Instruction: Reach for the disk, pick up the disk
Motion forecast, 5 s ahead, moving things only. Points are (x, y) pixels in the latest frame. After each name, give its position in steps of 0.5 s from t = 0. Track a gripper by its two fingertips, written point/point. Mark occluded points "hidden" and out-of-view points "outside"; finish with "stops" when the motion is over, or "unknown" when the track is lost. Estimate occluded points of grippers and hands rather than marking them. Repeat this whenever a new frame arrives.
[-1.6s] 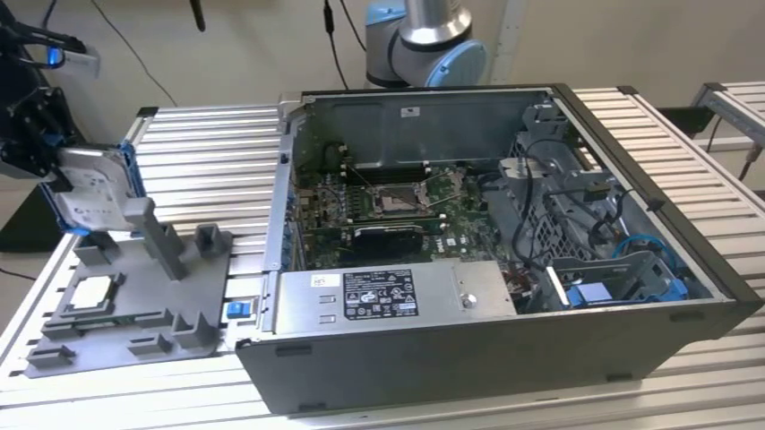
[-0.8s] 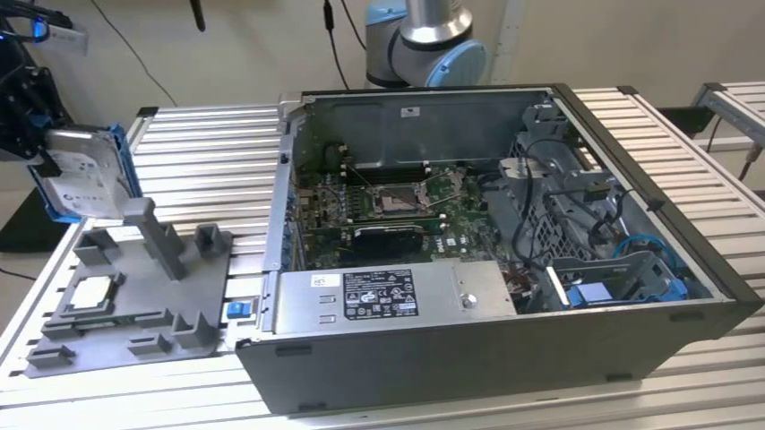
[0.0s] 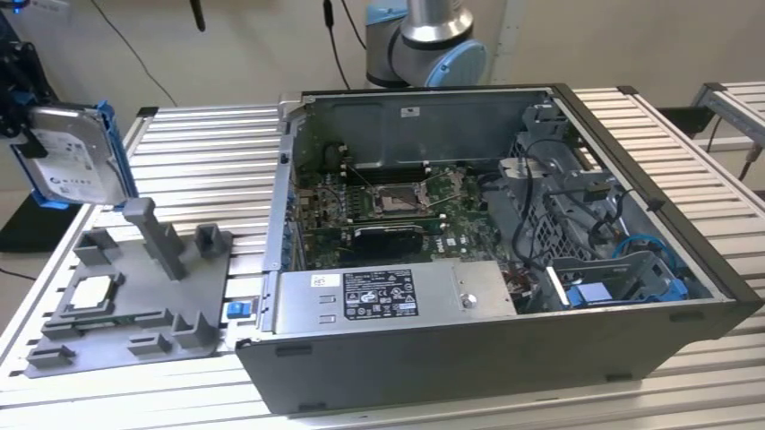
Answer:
hard disk in blue caddy: (72, 155) (70, 152) (67, 149) (65, 145) (67, 143) (69, 139) (68, 132) (67, 124) (65, 116) (63, 106) (61, 98)
gripper: (41, 155)/(41, 155) (35, 147)/(35, 147) (34, 147)/(34, 147) (33, 144)/(33, 144) (33, 142)/(33, 142) (38, 141)/(38, 141) (39, 137)/(39, 137) (36, 128)/(36, 128) (30, 119)/(30, 119) (25, 109)/(25, 109) (26, 103)/(26, 103)

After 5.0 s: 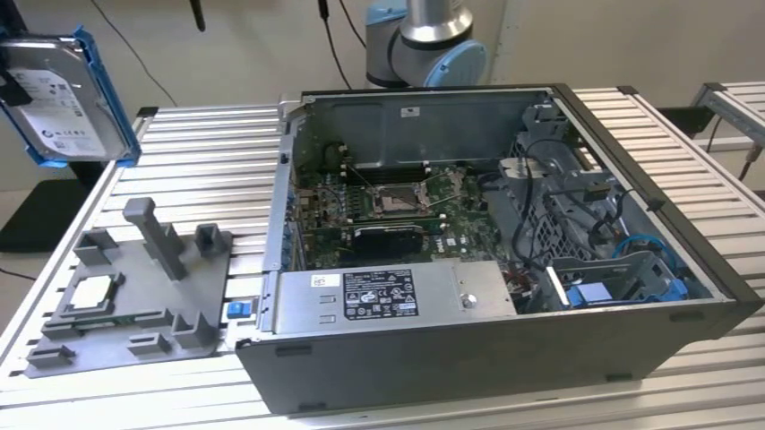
hard disk in blue caddy: (61, 98) (61, 90) (59, 83) (55, 75) (49, 62) (46, 57) (43, 51) (32, 31) (30, 28) (30, 26) (47, 25)
gripper: (26, 103)/(26, 103) (26, 97)/(26, 97) (23, 89)/(23, 89) (17, 78)/(17, 78) (10, 66)/(10, 66) (9, 65)/(9, 65) (3, 56)/(3, 56) outside outside outside (7, 27)/(7, 27)

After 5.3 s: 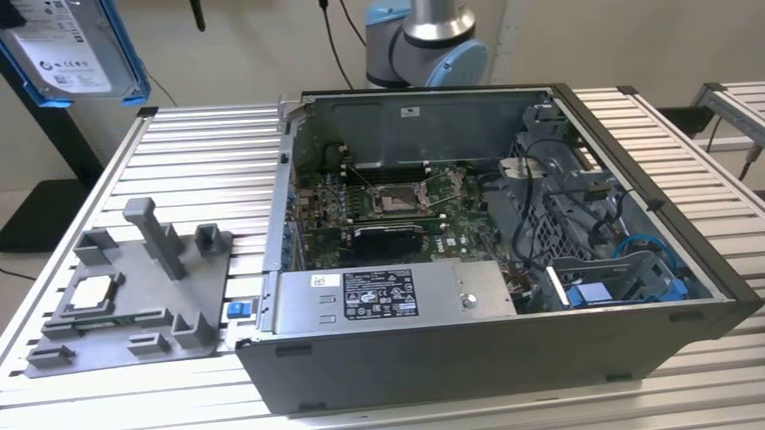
hard disk in blue caddy: (59, 25) (79, 24) (101, 24) (122, 23) (144, 23) (166, 22) (189, 21) (210, 21) (230, 20) (247, 19) (259, 19)
gripper: (20, 27)/(20, 27) (42, 26)/(42, 26) (65, 25)/(65, 25) (89, 25)/(89, 25) (113, 24)/(113, 24) (137, 23)/(137, 23) (160, 22)/(160, 22) (183, 22)/(183, 22) (204, 21)/(204, 21) (222, 20)/(222, 20) (235, 20)/(235, 20)

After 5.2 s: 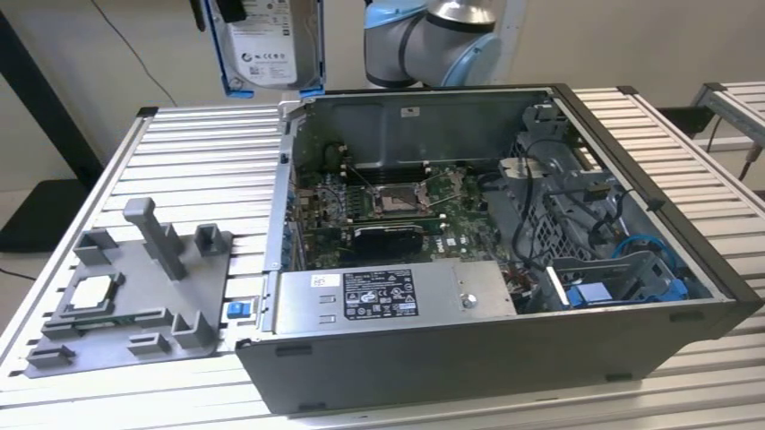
hard disk in blue caddy: (263, 19) (265, 19) (267, 18) (273, 18) (285, 18) (299, 17) (312, 17) (327, 16) (342, 15) (356, 14) (370, 14)
gripper: (236, 20)/(236, 20) (236, 20)/(236, 20) (236, 20)/(236, 20) (243, 20)/(243, 20) (256, 19)/(256, 19) (269, 19)/(269, 19) (283, 18)/(283, 18) (298, 18)/(298, 18) (312, 17)/(312, 17) (327, 17)/(327, 17) (342, 16)/(342, 16)

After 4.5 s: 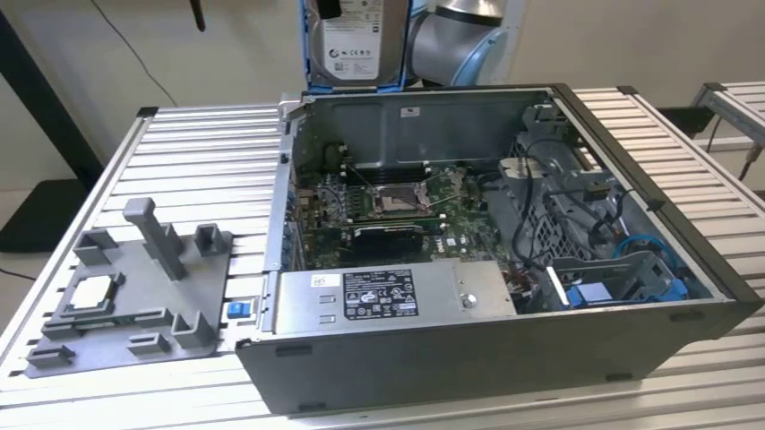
hard disk in blue caddy: (356, 14) (370, 14) (384, 14) (401, 13) (415, 13) (429, 13) (444, 12) (458, 12) (471, 11) (482, 12) (490, 13)
gripper: (327, 17)/(327, 17) (342, 16)/(342, 16) (358, 16)/(358, 16) (373, 15)/(373, 15) (388, 15)/(388, 15) (403, 15)/(403, 15) (418, 14)/(418, 14) (433, 14)/(433, 14) (447, 13)/(447, 13) (458, 13)/(458, 13) (465, 16)/(465, 16)

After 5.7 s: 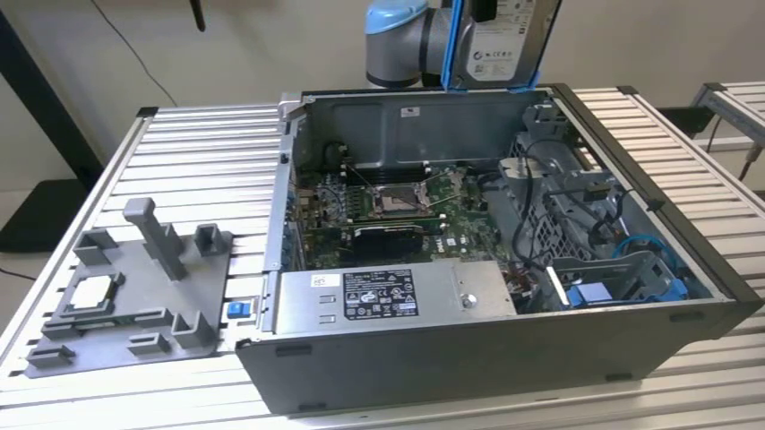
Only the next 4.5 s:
hard disk in blue caddy: (503, 17) (513, 21) (524, 23) (535, 24) (546, 24) (554, 24) (557, 24) stops
gripper: (478, 20)/(478, 20) (488, 24)/(488, 24) (497, 26)/(497, 26) (509, 27)/(509, 27) (520, 27)/(520, 27) (529, 27)/(529, 27) (531, 27)/(531, 27) stops

